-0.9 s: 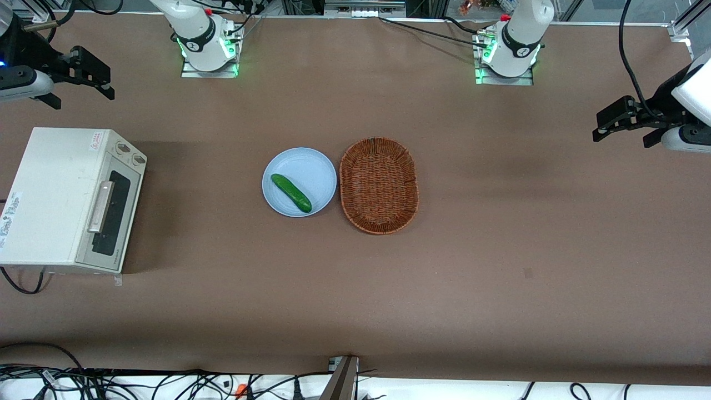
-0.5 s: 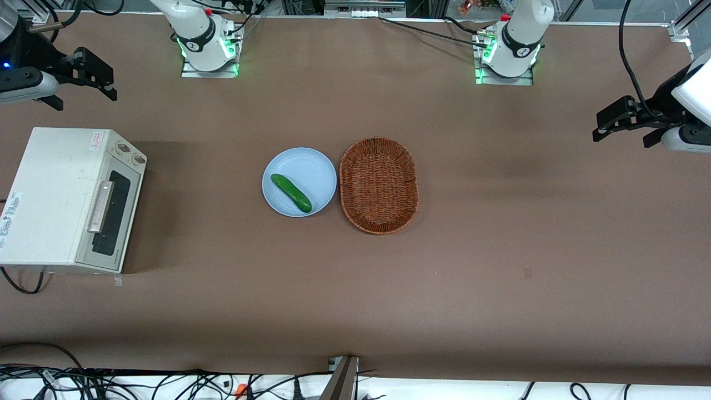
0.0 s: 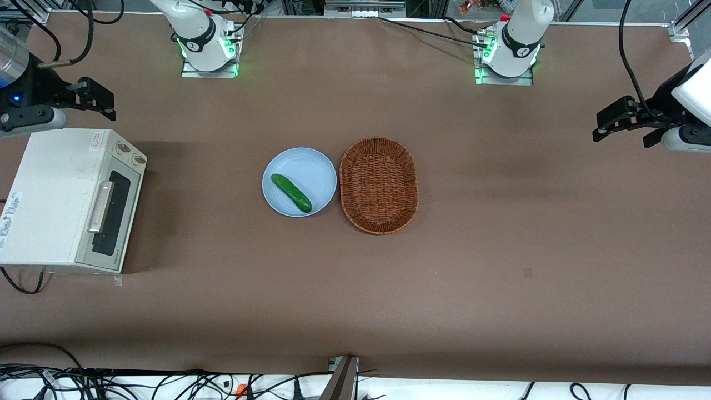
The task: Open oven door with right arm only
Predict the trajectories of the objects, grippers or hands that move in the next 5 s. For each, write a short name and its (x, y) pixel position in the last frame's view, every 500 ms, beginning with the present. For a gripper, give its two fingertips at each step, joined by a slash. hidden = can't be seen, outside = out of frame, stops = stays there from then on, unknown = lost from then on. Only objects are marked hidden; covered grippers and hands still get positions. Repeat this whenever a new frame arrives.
toaster oven door: (111, 216) (111, 216) (111, 216) (111, 216) (111, 216) (111, 216) (111, 216) (111, 216) (120, 216) (134, 217) (143, 220)
gripper: (63, 124)/(111, 117) (56, 123)/(104, 117) (56, 122)/(104, 116) (59, 126)/(106, 119) (86, 180)/(111, 177) (100, 206)/(100, 206) (97, 209)/(97, 209) (96, 210)/(97, 210) (108, 212)/(108, 212) (156, 222)/(156, 222) (185, 231)/(185, 231)

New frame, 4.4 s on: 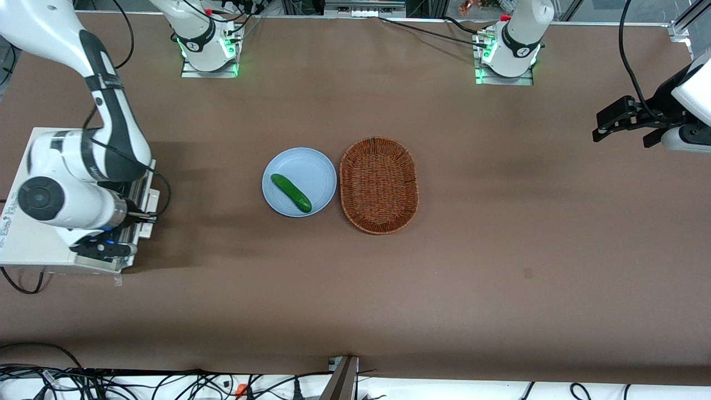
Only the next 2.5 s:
toaster oven door: (132, 217) (141, 219) (149, 221) (156, 223) stops
gripper: (147, 219)/(147, 219) (182, 230)/(182, 230) (181, 231)/(191, 234) (148, 196)/(187, 199) (105, 158)/(149, 153) (93, 154)/(137, 148)

